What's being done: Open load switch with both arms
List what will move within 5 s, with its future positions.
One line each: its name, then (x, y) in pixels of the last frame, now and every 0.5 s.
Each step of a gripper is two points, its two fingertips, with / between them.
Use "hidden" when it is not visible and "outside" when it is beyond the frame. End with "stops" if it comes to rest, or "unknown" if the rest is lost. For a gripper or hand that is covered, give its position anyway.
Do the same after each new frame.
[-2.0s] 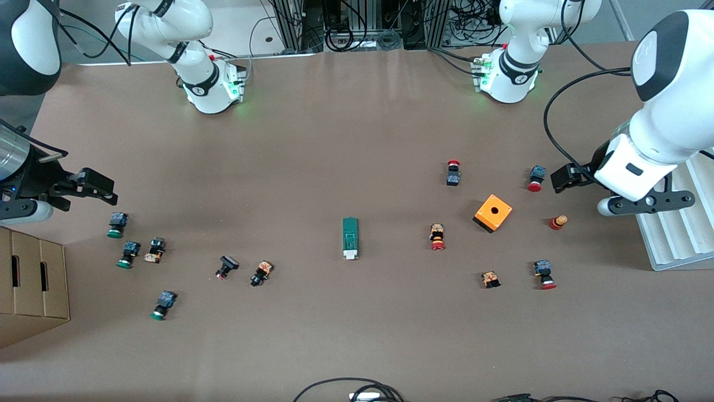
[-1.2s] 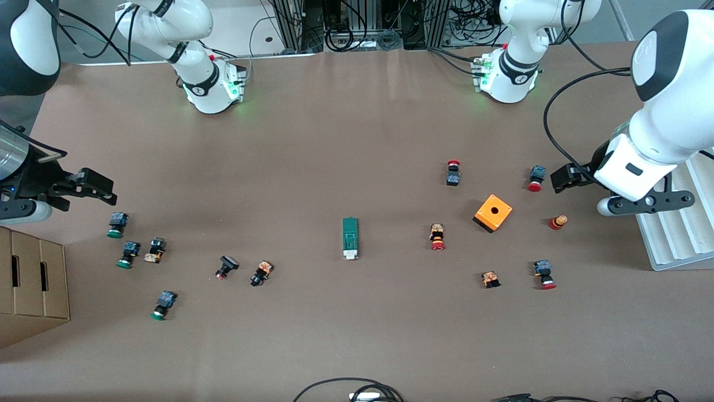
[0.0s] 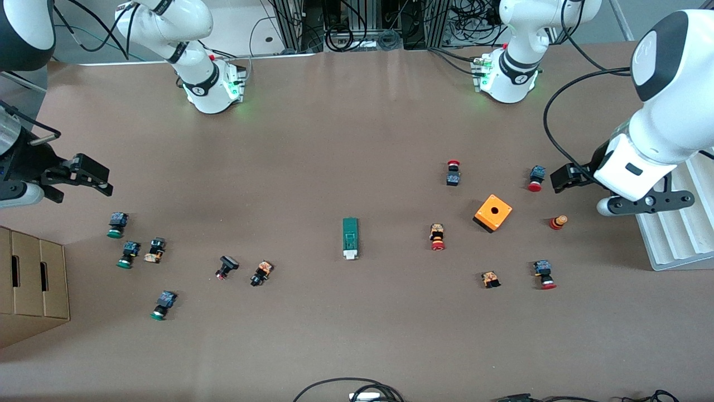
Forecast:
robot's left gripper: (558, 189)/(602, 184) (558, 189)/(602, 184) (558, 189)/(602, 184) (558, 189)/(602, 184) (558, 189)/(602, 184) (558, 189)/(602, 184) (558, 189)/(602, 184) (558, 189)/(602, 184) (558, 189)/(602, 184) (526, 195)/(568, 188) (439, 197)/(480, 191)
robot's right gripper: (65, 197)/(109, 192) (75, 203)/(118, 198) (95, 208)/(137, 201) (101, 210)/(143, 202) (120, 212)/(159, 203) (132, 216)/(171, 207) stops

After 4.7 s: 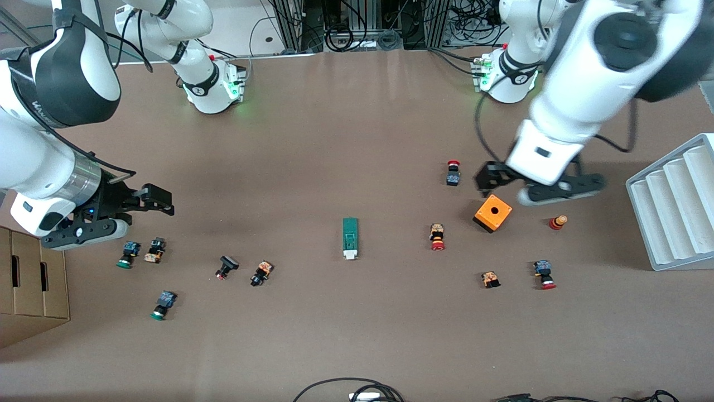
robot's left gripper: (485, 194)/(526, 186) (404, 198)/(444, 193) (349, 205)/(383, 198) (335, 204)/(366, 196) (328, 200)/(356, 194) (331, 210)/(358, 206) (339, 218)/(366, 214) stops
robot's right gripper: (132, 220)/(171, 211) (138, 220)/(177, 211) (153, 223)/(192, 216) (185, 233)/(222, 224) (200, 244)/(236, 235) (219, 230)/(252, 222) (263, 199)/(297, 188) (256, 218)/(289, 211) (250, 225)/(282, 218) (248, 237)/(279, 226) (264, 253)/(294, 244)

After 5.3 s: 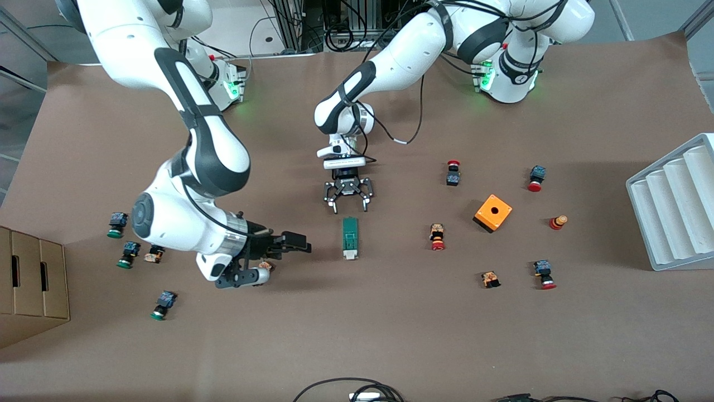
robot's right gripper: (280, 256)/(307, 250) (289, 255)/(316, 250) (296, 260)/(320, 251) (296, 268)/(320, 259) (301, 273)/(325, 265) (314, 273)/(338, 265) (321, 270)/(344, 261) (322, 270)/(345, 259) (328, 270)/(349, 259) (330, 271)/(350, 258) (338, 268)/(358, 254)

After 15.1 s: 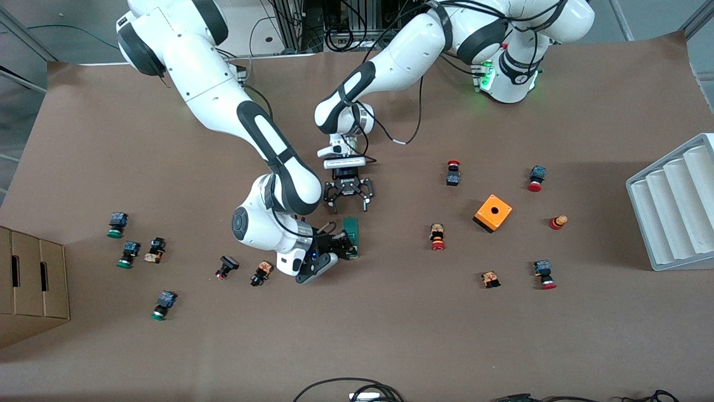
robot's right gripper: (347, 257)/(353, 252) (346, 254)/(353, 249) (346, 253)/(353, 249) (345, 251)/(352, 247) (345, 250)/(351, 245) (344, 247)/(350, 242) (343, 244)/(349, 239) (334, 234)/(340, 229) (328, 236)/(341, 225) (329, 236)/(338, 229) (329, 236)/(337, 229)

